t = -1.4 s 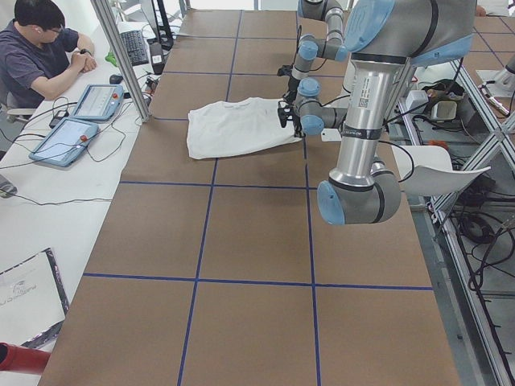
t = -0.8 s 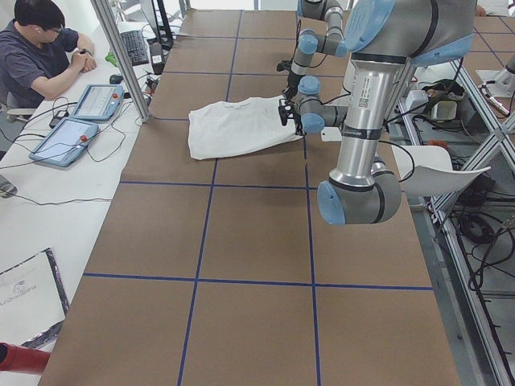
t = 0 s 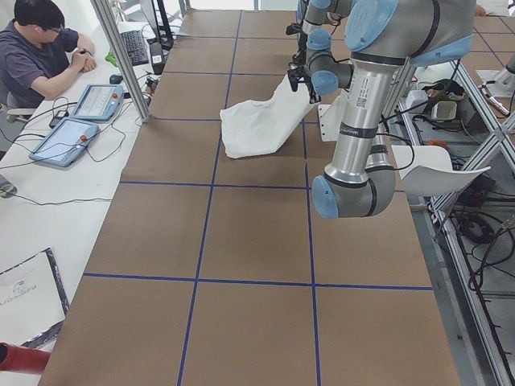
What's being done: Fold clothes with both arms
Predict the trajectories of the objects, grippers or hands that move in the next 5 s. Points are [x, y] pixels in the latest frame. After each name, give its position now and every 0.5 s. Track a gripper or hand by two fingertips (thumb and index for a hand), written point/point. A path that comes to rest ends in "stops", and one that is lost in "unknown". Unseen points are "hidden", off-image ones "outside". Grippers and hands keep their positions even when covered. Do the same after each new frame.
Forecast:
white garment: [266, 121] [261, 124] [256, 127] [252, 129] [249, 130] [245, 131] stops
robot's left gripper: [312, 103]/[311, 103] [303, 104]/[303, 104] [279, 115]/[279, 115] [256, 125]/[256, 125] [242, 135]/[242, 135] [233, 142]/[233, 142] [229, 143]/[229, 141] [234, 143]/[236, 130] [243, 145]/[245, 131] [240, 154]/[242, 140] [220, 157]/[222, 144]
robot's right gripper: [297, 73]/[297, 73] [292, 76]/[293, 76] [273, 87]/[273, 86] [254, 93]/[255, 93] [239, 101]/[239, 100] [232, 104]/[232, 104] [229, 104]/[231, 103] [228, 104]/[236, 95] stops

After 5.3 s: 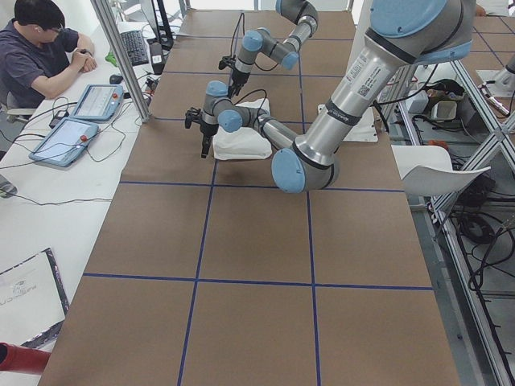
robot's left gripper: [203, 157]/[205, 144] [181, 159]/[188, 146] stops
robot's right gripper: [228, 103]/[236, 95] [228, 106]/[236, 97] [221, 117]/[228, 107] [224, 125]/[230, 116] [231, 127]/[234, 123] [229, 121]/[229, 121] [223, 117]/[223, 117] [222, 117]/[224, 115] [223, 118]/[233, 112] stops

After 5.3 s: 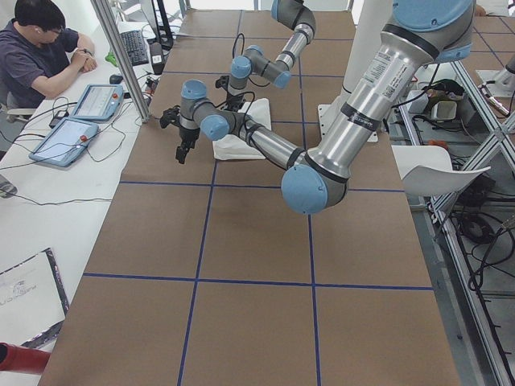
human hand on the left: [83, 51]/[89, 55] [83, 51]/[89, 55] [83, 51]/[89, 55] [76, 49]/[82, 53] [63, 44]/[70, 50] [49, 40]/[57, 46] [40, 38]/[48, 44] [36, 39]/[44, 47] [32, 41]/[39, 49] [42, 49]/[49, 57] [53, 57]/[61, 64]
human hand on the right: [88, 59]/[85, 69] [88, 59]/[85, 69] [88, 59]/[85, 69] [81, 58]/[79, 68] [67, 56]/[68, 66] [54, 53]/[57, 64] [44, 53]/[48, 64] [37, 56]/[41, 66] [30, 58]/[34, 69] [38, 66]/[41, 78] [47, 74]/[47, 86]
robot's left gripper: [182, 163]/[192, 149] [182, 163]/[192, 149] [182, 163]/[192, 148] [183, 161]/[193, 147] [187, 160]/[196, 146] [190, 165]/[201, 151] [180, 192]/[196, 178] [193, 237]/[210, 218] [202, 276]/[215, 251] [207, 280]/[218, 252] [215, 276]/[225, 249]
robot's right gripper: [228, 119]/[235, 115] [230, 116]/[230, 116] [224, 112]/[225, 112] [221, 111]/[223, 109] [214, 104]/[223, 94] [220, 73]/[223, 63] [228, 43]/[225, 34] [241, 19]/[237, 12] [259, 9]/[257, 2] [265, 10]/[263, 3] [263, 8]/[261, 0]

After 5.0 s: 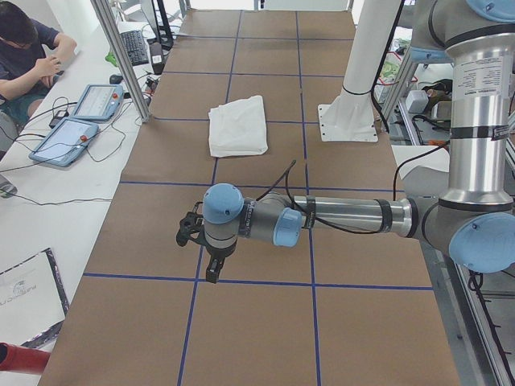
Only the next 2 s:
human hand on the left: [53, 57]/[60, 64] [64, 61]/[71, 69] stops
human hand on the right: [47, 74]/[47, 86] [53, 78]/[48, 88] stops
robot's left gripper: [215, 276]/[225, 249] [215, 279]/[226, 251] [218, 283]/[228, 255] [223, 287]/[232, 258] [225, 288]/[234, 260]

